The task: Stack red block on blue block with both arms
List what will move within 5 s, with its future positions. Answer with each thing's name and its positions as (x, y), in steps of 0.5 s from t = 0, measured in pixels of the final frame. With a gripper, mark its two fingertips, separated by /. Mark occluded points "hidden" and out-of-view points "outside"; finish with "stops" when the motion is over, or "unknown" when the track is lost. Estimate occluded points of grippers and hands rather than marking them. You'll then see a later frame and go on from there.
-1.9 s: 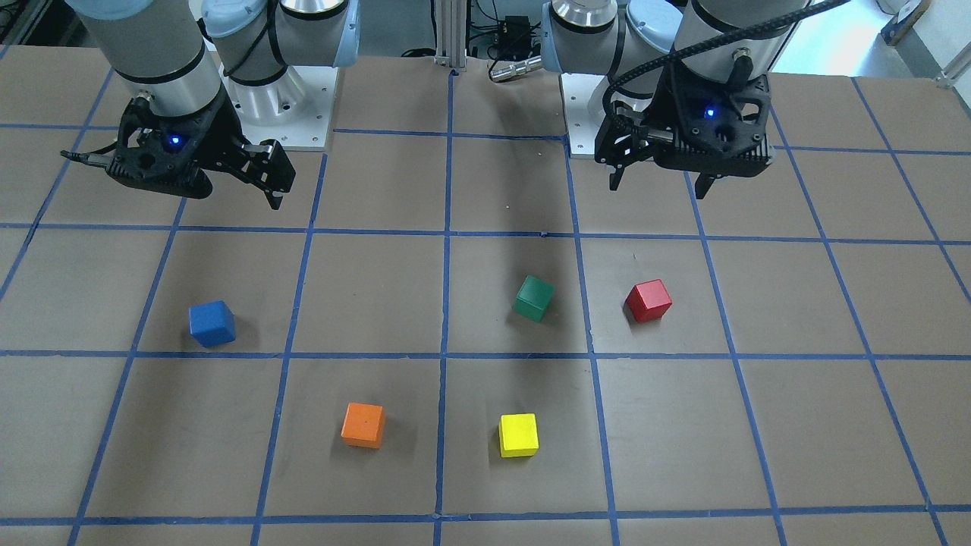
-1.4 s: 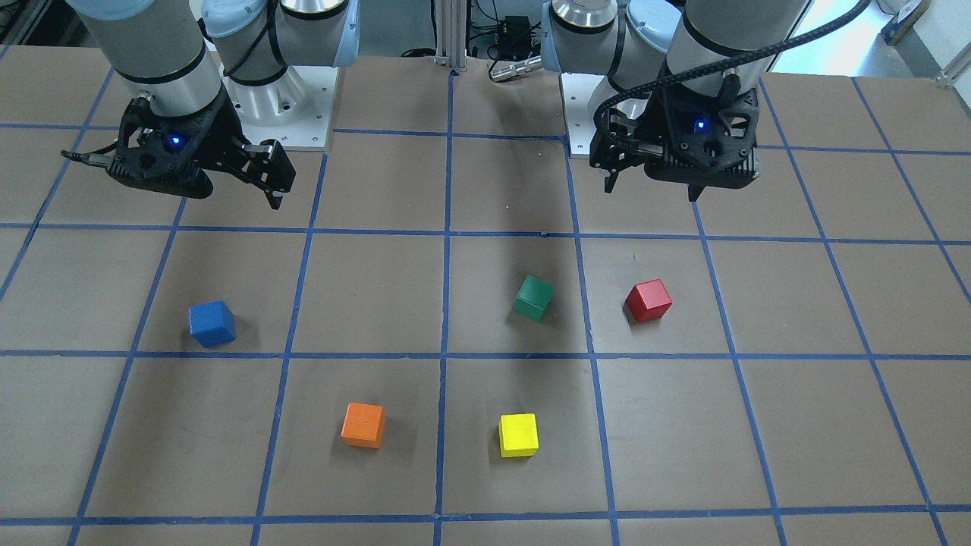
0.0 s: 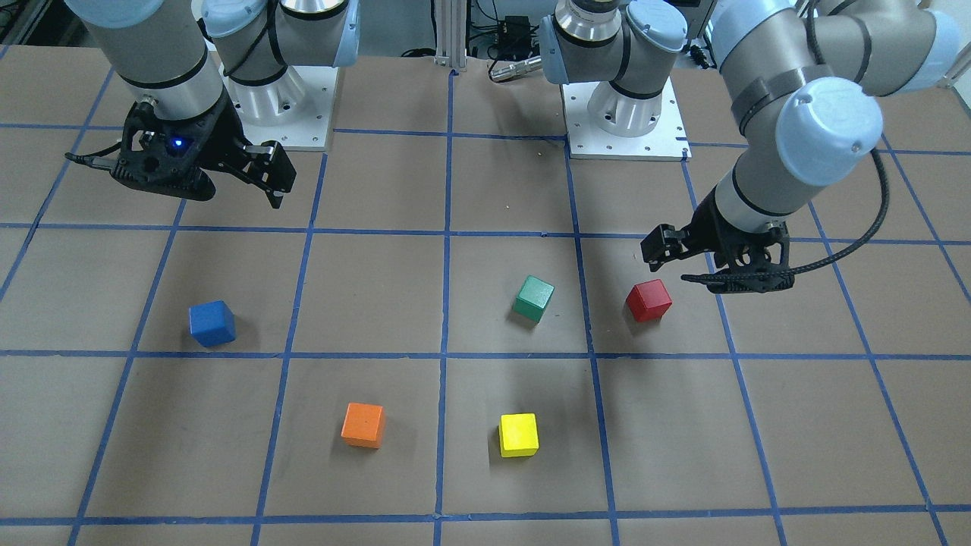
red block: (648, 300) (647, 303) (647, 305) (646, 308) hidden hidden hidden (449, 350) stops
robot's left gripper: (709, 268)/(652, 274) (682, 280)/(632, 287) (668, 296)/(622, 302) (661, 309)/(632, 310) (590, 332)/(557, 328) (482, 334)/(449, 329) (462, 347)/(431, 342) (502, 353)/(445, 349) (587, 318)/(521, 312) (677, 213)/(603, 203) (725, 192)/(648, 181)
robot's right gripper: (277, 203)/(209, 191) (278, 201)/(210, 189) (279, 201)/(212, 189) (279, 202)/(211, 190) (279, 202)/(211, 190) (280, 203)/(213, 191) (280, 204)/(213, 191) (279, 205)/(212, 192) (270, 216)/(202, 203) (272, 227)/(203, 215) (314, 278)/(248, 272)

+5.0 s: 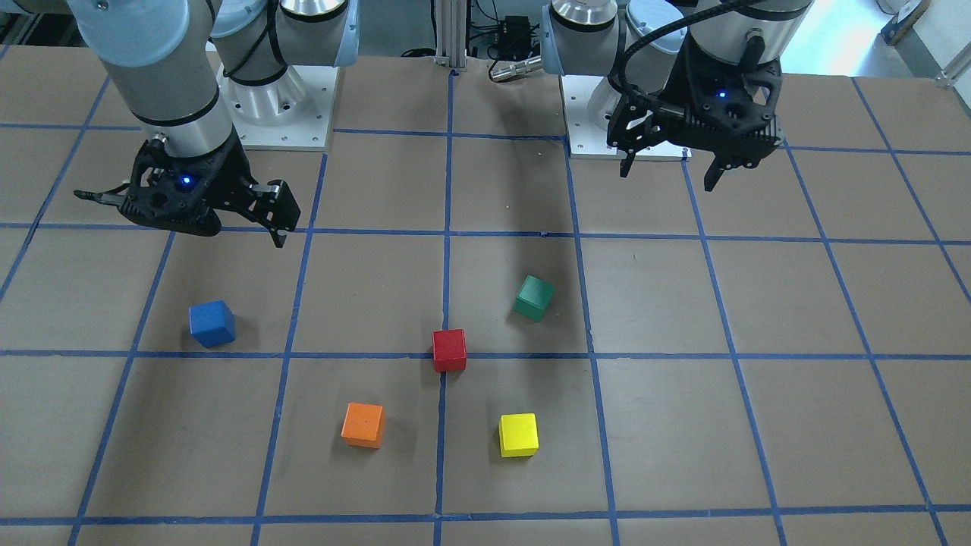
red block: (449, 350) (449, 350) (449, 350) (449, 350) (449, 350) (448, 350) (417, 343) (376, 334) (302, 325) (257, 320) (212, 315)
robot's left gripper: (724, 191)/(647, 180) (717, 197)/(640, 187) (705, 195)/(627, 187) (709, 193)/(630, 186) (709, 193)/(631, 186) (720, 193)/(640, 187) stops
robot's right gripper: (310, 275)/(243, 268) (402, 313)/(339, 317) (446, 333)/(387, 339) (459, 340)/(403, 346) (462, 345)/(410, 351) (460, 346)/(425, 350) (458, 341)/(426, 345) (405, 331)/(368, 331) (298, 317)/(259, 318) (241, 303)/(203, 307) (221, 308)/(184, 315)

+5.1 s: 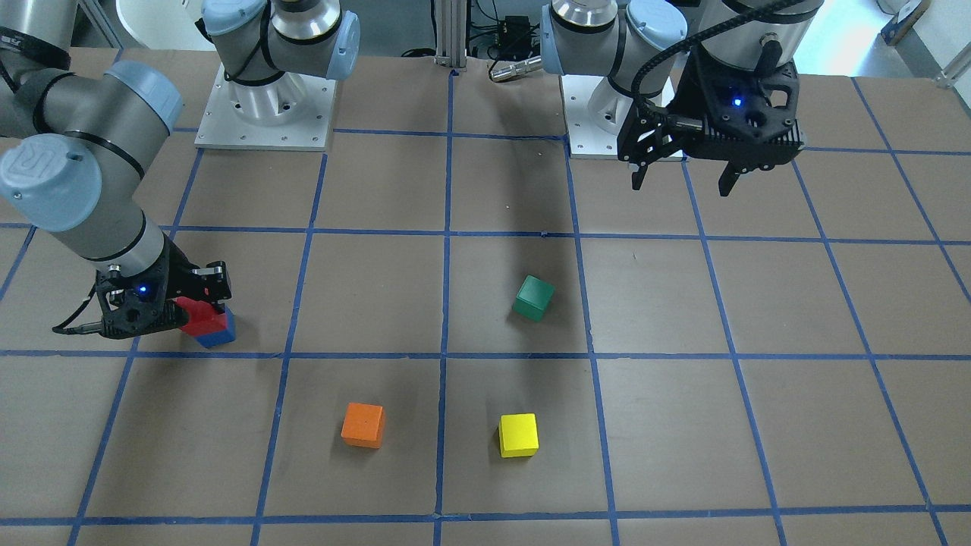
robot's right gripper: (221, 308)/(184, 315) (217, 305)/(181, 312) (220, 304)/(185, 311) (220, 308)/(185, 315) (222, 308)/(185, 315) (227, 304)/(167, 314) (215, 286)/(150, 291) (238, 241)/(168, 244) (294, 232)/(221, 230) (282, 229)/(207, 225) (250, 210)/(175, 201)

